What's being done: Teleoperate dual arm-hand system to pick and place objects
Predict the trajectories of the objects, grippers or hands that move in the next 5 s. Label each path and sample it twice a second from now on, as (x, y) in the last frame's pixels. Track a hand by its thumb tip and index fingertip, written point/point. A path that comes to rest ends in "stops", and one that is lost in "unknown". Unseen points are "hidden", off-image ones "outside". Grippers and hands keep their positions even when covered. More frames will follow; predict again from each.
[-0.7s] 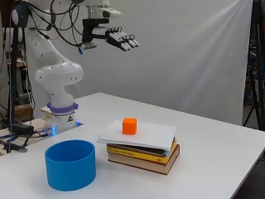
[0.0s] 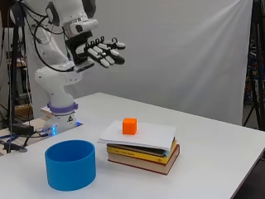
orange cube: (130, 126) (129, 127) (128, 127) (128, 128) (121, 98) (106, 83) (69, 119) (81, 128) (78, 157) (67, 168) (67, 168)
five-fingered robot hand: (123, 61)/(124, 46) (125, 83)/(131, 70) (127, 104)/(138, 94) (128, 126)/(145, 117) (122, 95)/(140, 82) (107, 80)/(125, 64) (72, 115)/(83, 110) (85, 118)/(94, 118) (93, 114)/(90, 123) (110, 78)/(112, 83) (125, 39)/(138, 33)

